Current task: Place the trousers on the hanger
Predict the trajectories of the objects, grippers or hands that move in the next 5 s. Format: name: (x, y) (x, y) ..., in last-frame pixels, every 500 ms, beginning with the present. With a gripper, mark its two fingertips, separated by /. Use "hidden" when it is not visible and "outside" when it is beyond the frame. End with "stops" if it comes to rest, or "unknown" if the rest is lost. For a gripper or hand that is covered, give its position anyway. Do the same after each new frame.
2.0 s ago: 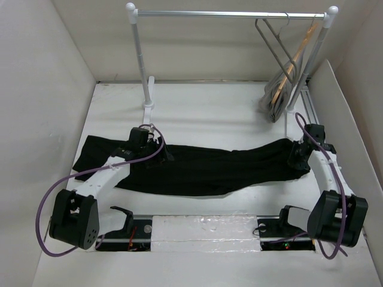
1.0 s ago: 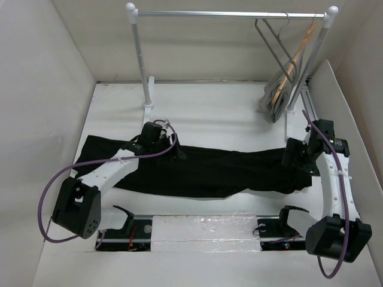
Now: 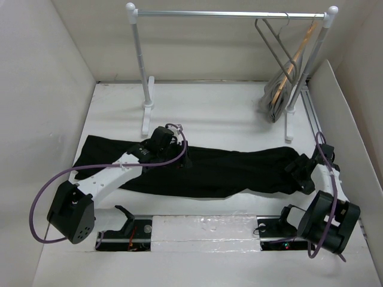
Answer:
black trousers: (193, 169) (208, 168) (222, 167) (222, 168) (202, 174) (198, 175) (199, 175) (199, 175) (196, 175) (189, 168) (186, 164)
robot's left gripper: (181, 164)/(191, 165) (178, 168)/(188, 168) (209, 181)/(220, 184) (153, 127)/(166, 122) (122, 130)/(134, 122) (144, 154)/(158, 149) (148, 161)/(149, 160) (148, 171)/(149, 170) (138, 158)/(153, 142) (167, 166)/(168, 166) (150, 148)/(152, 147)
robot's right gripper: (285, 174)/(297, 188) (310, 162)/(310, 162) (332, 129)/(332, 129) (232, 129)/(232, 129) (156, 161)/(170, 151) (215, 163)/(217, 161) (233, 172)/(244, 165) (250, 174)/(265, 170) (249, 161)/(259, 158) (239, 150)/(239, 150) (226, 143)/(233, 140)

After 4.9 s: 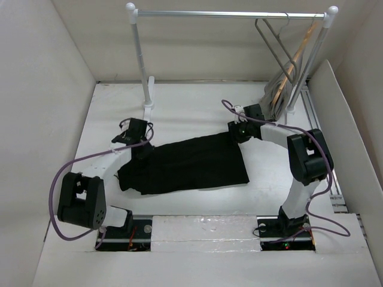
grey hanger: (278, 48) (278, 48) (278, 48) (278, 48) (270, 46) (268, 38) (255, 78) (247, 104) (246, 109) (248, 114) (248, 140)
robot's left gripper: (149, 152)/(150, 151) (202, 137)/(203, 137) (221, 159)/(222, 159) (219, 161)/(219, 161) (213, 169)/(213, 169) (224, 143)/(231, 143) (236, 106)/(247, 104) (245, 111)/(257, 107) (249, 111)/(253, 109) (254, 115)/(255, 115) (247, 139)/(248, 138)
robot's right gripper: (228, 143)/(233, 141) (229, 113)/(229, 113) (286, 44)/(300, 35) (283, 61)/(291, 57) (283, 66)/(283, 66) (285, 55)/(285, 55) (271, 99)/(271, 99) (264, 120)/(264, 120) (260, 129)/(260, 129) (258, 135)/(261, 133) (256, 157)/(268, 148)

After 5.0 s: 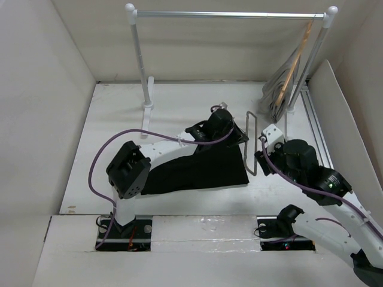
black trousers: (186, 164) (186, 164) (186, 164) (186, 164) (186, 164) (187, 164) (190, 164) (202, 160) (208, 159) (209, 158) (211, 155)
grey hanger: (248, 142) (241, 150) (240, 154) (240, 154) (240, 154) (240, 154) (237, 154) (224, 155) (205, 157) (203, 156) (208, 148)
robot's left gripper: (247, 139)/(248, 138) (239, 146)/(239, 145) (238, 154)/(238, 154) (236, 154)/(237, 154) (236, 156)/(237, 155) (236, 156)/(237, 156) (234, 156)/(235, 156) (220, 157)/(221, 156) (201, 158)/(202, 158) (200, 157)/(200, 156) (200, 153)/(201, 153)
robot's right gripper: (257, 157)/(269, 149) (257, 151)/(257, 151) (244, 148)/(245, 147) (239, 153)/(242, 151) (238, 155)/(241, 153) (237, 155)/(240, 153) (244, 152)/(244, 152) (257, 143)/(257, 143) (264, 143)/(264, 143) (264, 146)/(264, 146) (264, 149)/(264, 149)

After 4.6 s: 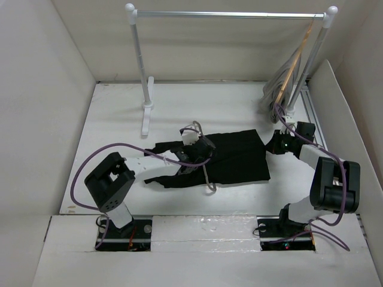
black trousers: (209, 158) (212, 155) (214, 151) (219, 144) (223, 139) (222, 142) (221, 138) (227, 126) (243, 104) (260, 75) (271, 74)
grey hanger: (203, 156) (210, 145) (216, 135) (222, 122) (223, 115) (224, 117) (223, 113) (230, 100) (250, 74) (272, 45) (283, 42)
robot's left gripper: (201, 156)/(202, 155) (201, 154)/(202, 154) (209, 147)/(210, 146) (222, 111)/(223, 111) (223, 108)/(224, 108) (225, 109)/(226, 109) (221, 106)/(221, 106) (216, 104)/(236, 102) (182, 95)/(206, 90) (176, 128)/(198, 124) (175, 133)/(197, 128)
robot's right gripper: (264, 147)/(264, 147) (264, 151)/(264, 151) (260, 148)/(271, 147) (250, 129)/(262, 118) (218, 139)/(224, 128) (205, 144)/(211, 137) (205, 142)/(205, 142) (212, 134)/(213, 133) (225, 90)/(225, 90) (247, 58)/(248, 58) (258, 57)/(259, 58)

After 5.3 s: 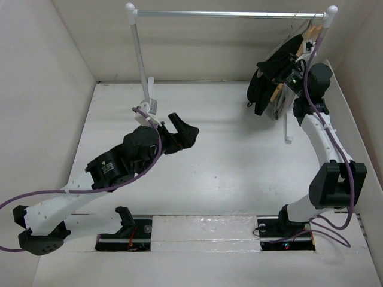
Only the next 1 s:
robot's left gripper: (176, 134)/(197, 129) (178, 135)/(200, 130) (164, 145)/(186, 141)
robot's right gripper: (259, 62)/(262, 63) (275, 59)/(292, 59) (264, 129)/(283, 124)

